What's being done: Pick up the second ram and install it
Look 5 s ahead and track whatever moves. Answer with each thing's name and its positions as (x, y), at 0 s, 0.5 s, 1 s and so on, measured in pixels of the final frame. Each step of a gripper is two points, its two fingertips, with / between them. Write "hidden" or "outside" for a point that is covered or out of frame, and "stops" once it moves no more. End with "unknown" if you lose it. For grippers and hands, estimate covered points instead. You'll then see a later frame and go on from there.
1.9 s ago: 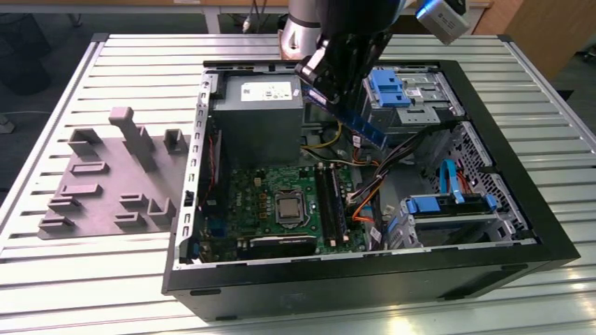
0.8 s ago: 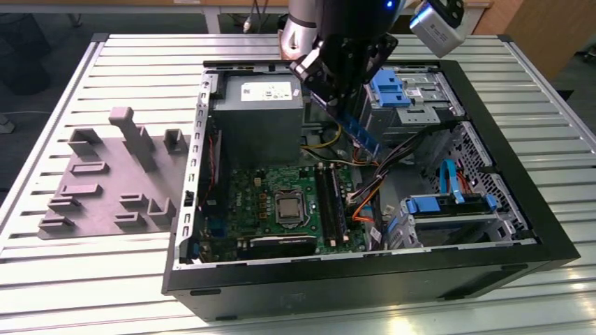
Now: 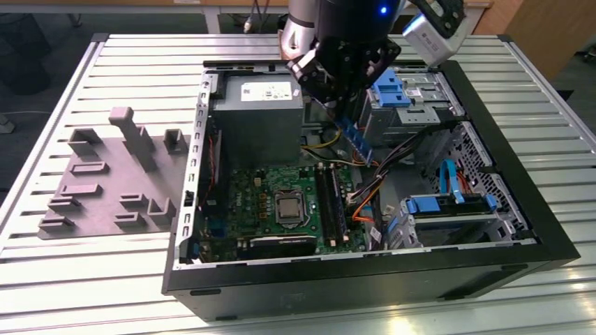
blue RAM stick: (345, 123) (344, 124) (343, 125) (342, 126) (341, 128) (340, 129) (339, 129) stops

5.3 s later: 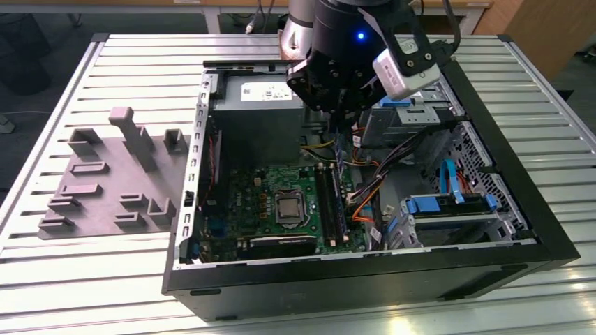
blue RAM stick: (338, 138) (337, 143) (337, 146) (336, 147) (336, 149) (336, 150) (335, 153) (335, 158) (334, 164) (334, 169) (333, 173)
gripper: (336, 134)/(333, 134) (335, 139)/(332, 139) (335, 140)/(332, 140) (335, 141)/(332, 141) (335, 141)/(332, 141) (334, 142)/(331, 142) (334, 146)/(331, 146) (333, 151)/(330, 151) (333, 156)/(330, 157) (332, 160)/(329, 161) (331, 164)/(328, 164)

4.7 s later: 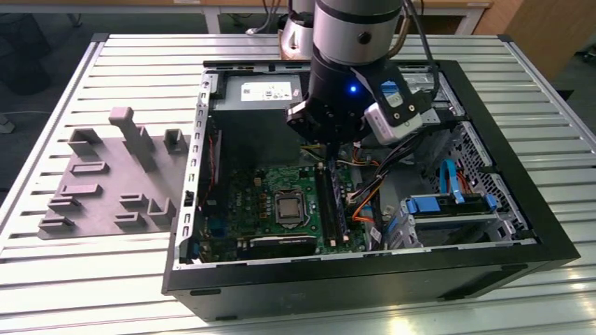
blue RAM stick: (333, 171) (332, 175) (331, 178) (330, 181) (329, 185) (329, 187) (329, 189) (329, 191) stops
gripper: (332, 162)/(329, 162) (331, 165)/(328, 166) (330, 169)/(327, 169) (330, 172)/(327, 172) (329, 175)/(326, 175) (329, 175)/(326, 175) (328, 176)/(325, 176) (328, 179)/(326, 179) (328, 183)/(325, 183) stops

